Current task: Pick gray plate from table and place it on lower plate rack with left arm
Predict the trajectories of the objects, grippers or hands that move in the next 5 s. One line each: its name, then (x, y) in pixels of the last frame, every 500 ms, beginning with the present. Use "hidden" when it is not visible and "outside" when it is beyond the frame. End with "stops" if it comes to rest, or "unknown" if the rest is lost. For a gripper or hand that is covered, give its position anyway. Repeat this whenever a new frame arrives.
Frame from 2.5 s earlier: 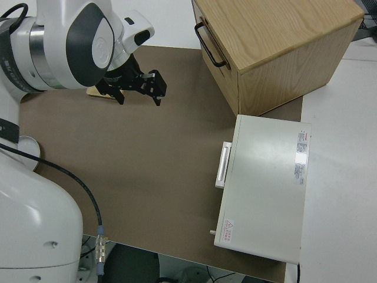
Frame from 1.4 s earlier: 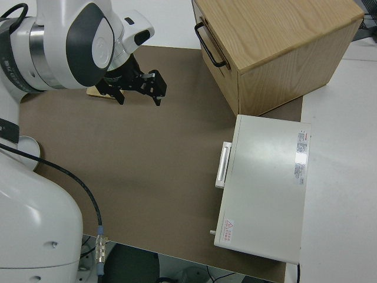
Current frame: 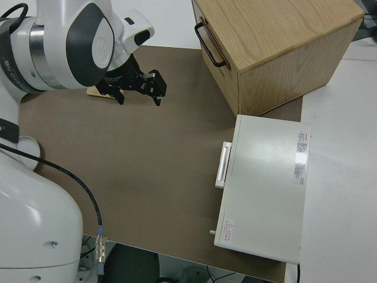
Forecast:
gray plate: (23, 155) (23, 155) (23, 155) (23, 155) (23, 155) (24, 155) (25, 155) (24, 154) (24, 153) (21, 151) (17, 148)

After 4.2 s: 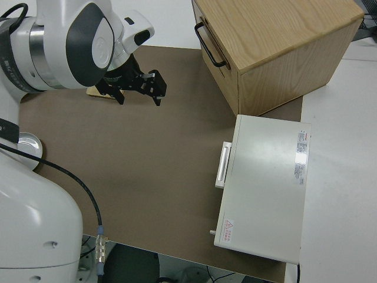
gray plate: (24, 152) (19, 149) (15, 147) hidden hidden hidden hidden hidden hidden hidden hidden

